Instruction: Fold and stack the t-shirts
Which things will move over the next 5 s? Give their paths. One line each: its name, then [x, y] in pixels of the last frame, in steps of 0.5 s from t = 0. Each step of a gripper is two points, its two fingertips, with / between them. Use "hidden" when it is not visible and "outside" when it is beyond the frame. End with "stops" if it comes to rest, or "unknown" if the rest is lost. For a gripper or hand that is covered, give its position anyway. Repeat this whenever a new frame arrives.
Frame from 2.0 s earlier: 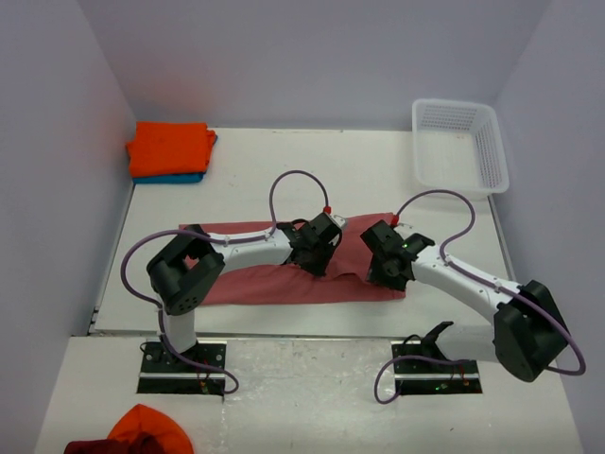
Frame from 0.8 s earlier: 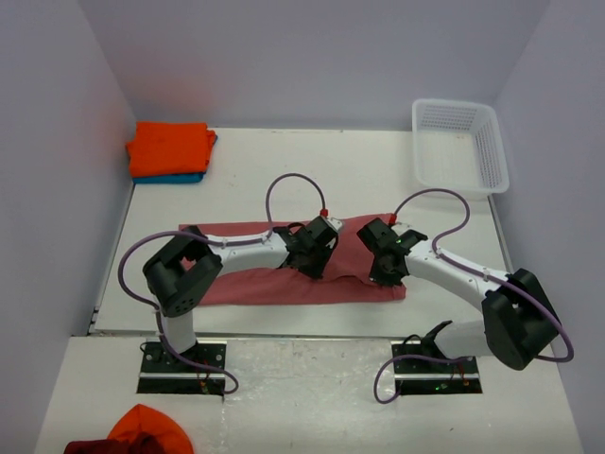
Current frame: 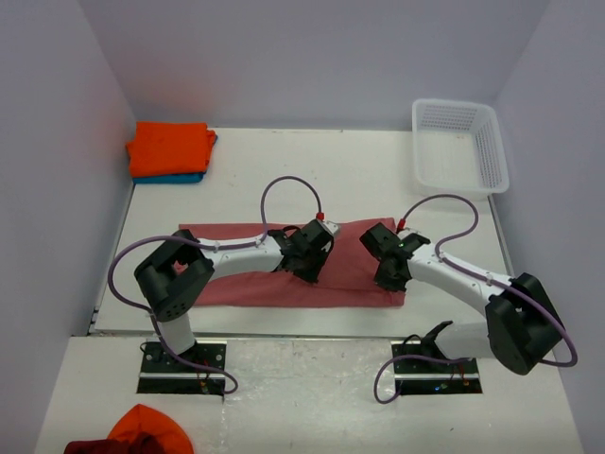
dusty pink t-shirt: [285, 266] [285, 266] [285, 266] [285, 266] [286, 256] [267, 238] [260, 232] [260, 232] [260, 232] [260, 232] [271, 233]
robot's left gripper: [316, 279]/[316, 279] [310, 276]/[312, 277] [364, 235]/[364, 235] [373, 266]/[373, 266] [371, 245]/[371, 245] [335, 186]/[335, 186] [304, 136]/[306, 136] [238, 112]/[238, 112] [205, 179]/[205, 179] [207, 185]/[207, 185] [218, 184]/[218, 184]
robot's right gripper: [387, 287]/[387, 287] [372, 280]/[391, 286] [400, 229]/[400, 229] [416, 241]/[416, 241] [414, 236]/[414, 236] [385, 237]/[385, 237] [363, 255]/[363, 255] [307, 250]/[307, 250] [239, 272]/[239, 272] [241, 283]/[241, 283] [264, 285]/[264, 285]

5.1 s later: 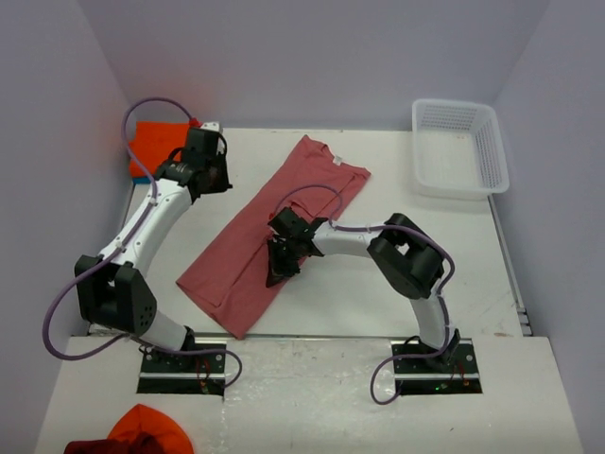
dusty pink t-shirt: [273, 234] [289, 231] [309, 227] [321, 225] stops
robot's left gripper: [225, 185]/[225, 185] [269, 182]/[269, 182] [293, 180]/[293, 180] [288, 206]/[288, 206] [280, 218]/[281, 218] [273, 238]/[279, 238] [273, 263]/[279, 263] [277, 261]/[283, 261] stops
robot's right gripper: [270, 285]/[270, 285] [301, 280]/[301, 280] [334, 269]/[334, 269] [353, 263]/[353, 263] [347, 260]/[349, 260] [345, 258]/[362, 262] [357, 289]/[370, 296] [359, 303]/[371, 312] [354, 313]/[364, 321] [356, 312]/[367, 322] [359, 311]/[369, 319]

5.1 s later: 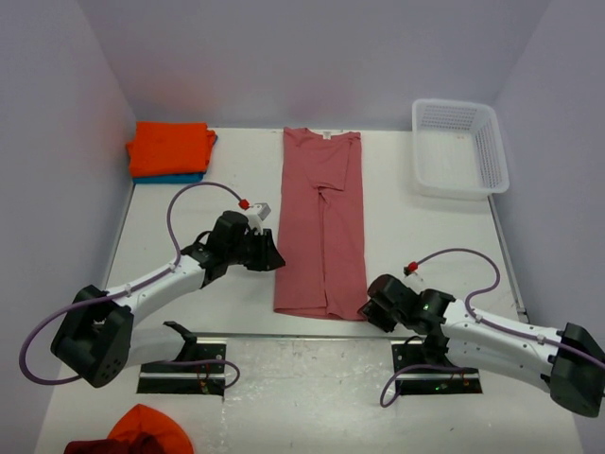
dusty pink t-shirt: [321, 225] [321, 225] [321, 225] [321, 225] [321, 225] [319, 230] [317, 240] [315, 241] [315, 227] [314, 211] [313, 206]
robot's left gripper: [279, 262]/[284, 263] [274, 271]/[281, 272] [264, 289]/[276, 290] [276, 303]/[287, 304] [279, 305]/[287, 305] [279, 311]/[279, 311] [283, 334]/[283, 334] [276, 330]/[276, 330] [279, 283]/[279, 283] [278, 230]/[278, 230] [282, 214]/[286, 214]
robot's right gripper: [360, 312]/[368, 318] [365, 316]/[365, 316] [361, 314]/[361, 314] [362, 314]/[362, 314] [362, 315]/[362, 315] [361, 314]/[361, 314] [353, 327]/[353, 327] [363, 324]/[363, 324] [365, 273]/[365, 273] [350, 220]/[350, 220] [347, 210]/[348, 210]

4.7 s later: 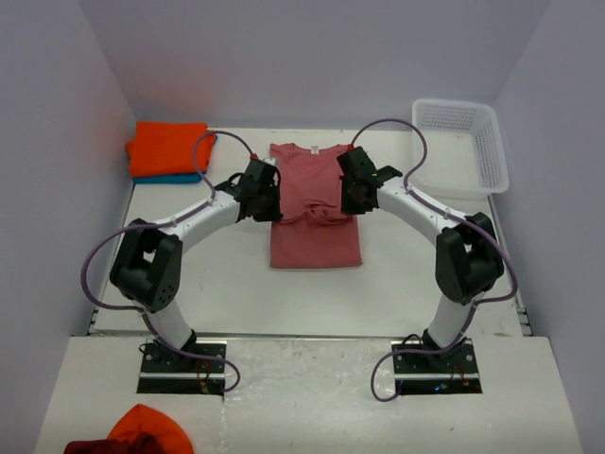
robot's left gripper: [280, 218]/[280, 218] [273, 208]/[279, 208] [268, 189]/[279, 189] [309, 243]/[309, 243] [312, 254]/[312, 254] [311, 259]/[311, 259] [310, 256]/[310, 256] [289, 210]/[289, 210] [282, 216]/[282, 216] stops
robot's right gripper: [348, 212]/[348, 212] [350, 205]/[354, 205] [356, 184]/[363, 184] [321, 212]/[321, 212] [314, 230]/[314, 230] [311, 216]/[311, 216] [336, 194]/[336, 194] [331, 207]/[331, 207] [322, 221]/[322, 221] [320, 250]/[320, 250] [329, 243]/[329, 243]

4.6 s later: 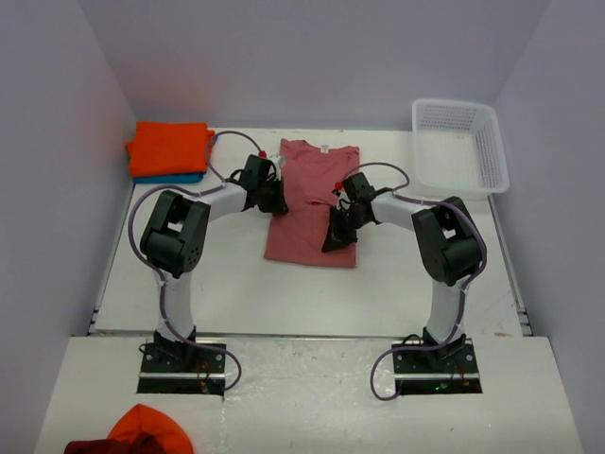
dusty pink t-shirt: [315, 204] [315, 205] [315, 205] [314, 206] [310, 211] [302, 226] [300, 232] stops
robot's left gripper: [287, 211]/[287, 211] [277, 219]/[277, 219] [291, 229]/[291, 229] [283, 246]/[283, 246] [278, 257]/[278, 257] [266, 275]/[266, 275] [261, 276]/[261, 276] [259, 273]/[260, 273] [258, 275]/[259, 275] [258, 276]/[260, 276] [255, 279]/[256, 279]
robot's right gripper: [323, 250]/[323, 250] [331, 239]/[331, 239] [338, 254]/[338, 254] [341, 262]/[341, 262] [338, 266]/[338, 266] [334, 284]/[334, 284] [337, 290]/[341, 290] [341, 290]/[361, 294] [337, 286]/[355, 292] [339, 288]/[353, 294] [339, 288]/[345, 291]

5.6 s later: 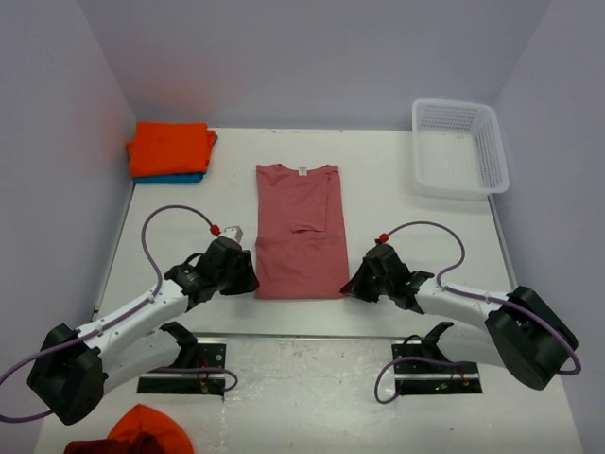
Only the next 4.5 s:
dusty pink t-shirt: [301, 233] [301, 233] [301, 233] [300, 233] [301, 237] [305, 245] [306, 245] [305, 225] [306, 211] [306, 207]
robot's left gripper: [244, 285]/[258, 283] [251, 295]/[265, 292] [257, 293]/[269, 291] [265, 294]/[265, 294] [262, 295]/[262, 295] [260, 300]/[260, 300] [259, 301]/[259, 301] [272, 235]/[272, 235] [266, 183]/[268, 182] [251, 143]/[267, 141]
robot's right gripper: [343, 291]/[343, 291] [342, 291]/[342, 291] [342, 291]/[343, 291] [341, 290]/[341, 290] [347, 295]/[347, 295] [350, 305]/[350, 305] [352, 305]/[352, 305] [350, 242]/[350, 242] [338, 175]/[343, 175] [347, 149]/[371, 150]

